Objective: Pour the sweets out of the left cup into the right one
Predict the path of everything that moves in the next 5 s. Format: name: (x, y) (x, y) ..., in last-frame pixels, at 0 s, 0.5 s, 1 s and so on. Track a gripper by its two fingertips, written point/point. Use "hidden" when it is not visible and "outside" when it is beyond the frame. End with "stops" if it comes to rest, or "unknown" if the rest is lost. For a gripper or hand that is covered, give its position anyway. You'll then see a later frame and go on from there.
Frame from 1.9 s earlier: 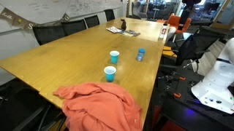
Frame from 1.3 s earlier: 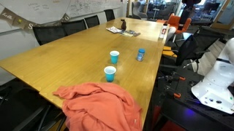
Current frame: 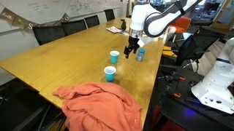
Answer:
teal plastic cup: (110, 74) (110, 74) (110, 74) (110, 74) (110, 74) (111, 74) (111, 72) (112, 63) (119, 51) (126, 45) (128, 43)
gripper: (134, 53)/(127, 58) (126, 57)/(119, 62) (126, 58)/(119, 62) (122, 63)/(114, 65) (120, 68)/(113, 71) (117, 71)/(115, 72) (115, 70)/(114, 71) (114, 59)/(113, 59) (122, 47)/(122, 47) (129, 41)/(129, 41) (131, 39)/(131, 39)

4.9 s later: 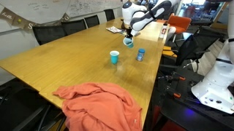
teal plastic cup: (129, 43) (125, 43) (121, 44) (119, 44) (119, 44) (119, 44) (119, 43) (119, 42) (119, 42) stops
gripper: (131, 39)/(131, 39) (126, 41)/(126, 41) (123, 41)/(122, 41) (121, 40)/(121, 41) (120, 43)/(120, 43) (120, 43)/(119, 44) (120, 41)/(119, 41) (120, 41)/(120, 41) (119, 40)/(119, 41) stops

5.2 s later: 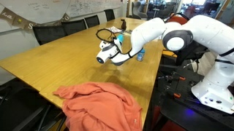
teal plastic cup: (119, 40) (119, 40) (119, 38) (117, 39) (113, 46) (113, 54) (117, 60) (121, 64) (125, 67) (127, 71) (127, 72)
gripper: (117, 39)/(117, 40) (117, 40)/(117, 40) (117, 37)/(117, 38) (116, 35)/(116, 35) (114, 40)/(114, 41) (113, 50)/(113, 50) (123, 58)/(122, 58) (127, 63)/(127, 63) (130, 64)/(129, 65) (131, 69)/(130, 69) (132, 62)/(127, 63)

